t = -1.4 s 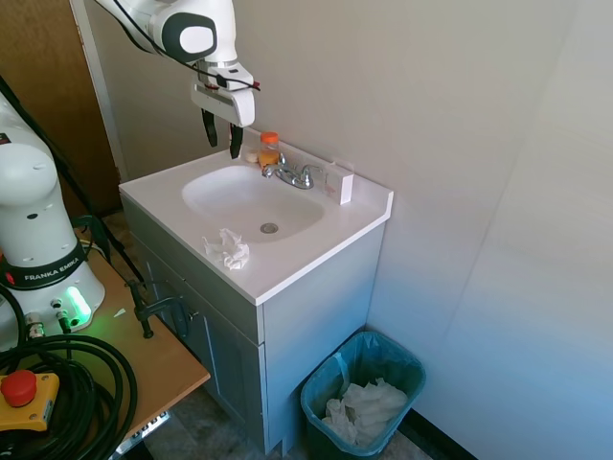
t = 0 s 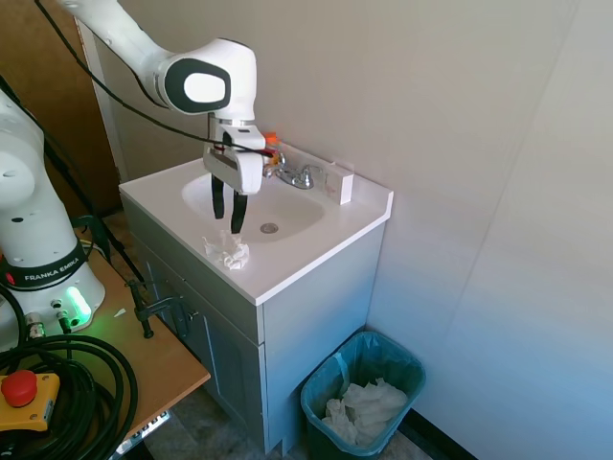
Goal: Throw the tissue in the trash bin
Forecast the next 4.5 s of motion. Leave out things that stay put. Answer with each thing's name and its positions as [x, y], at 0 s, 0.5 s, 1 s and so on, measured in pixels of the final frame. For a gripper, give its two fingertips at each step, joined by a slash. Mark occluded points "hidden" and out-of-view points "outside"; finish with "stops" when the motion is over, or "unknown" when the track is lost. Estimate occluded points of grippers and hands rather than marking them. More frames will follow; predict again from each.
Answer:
crumpled white tissue: [228, 250] [228, 252] [230, 251] [238, 243] [251, 229] [304, 212] [357, 259] [384, 296] [381, 313] [365, 426]
robot gripper with black fingers: [219, 218]/[236, 233] [221, 238]/[237, 254] [225, 245]/[238, 262] [235, 240]/[243, 251] [249, 228]/[253, 234] [303, 210]/[305, 213] [356, 258]/[358, 261] [382, 295]/[385, 299] [380, 289]/[385, 298] [374, 267]/[382, 288]

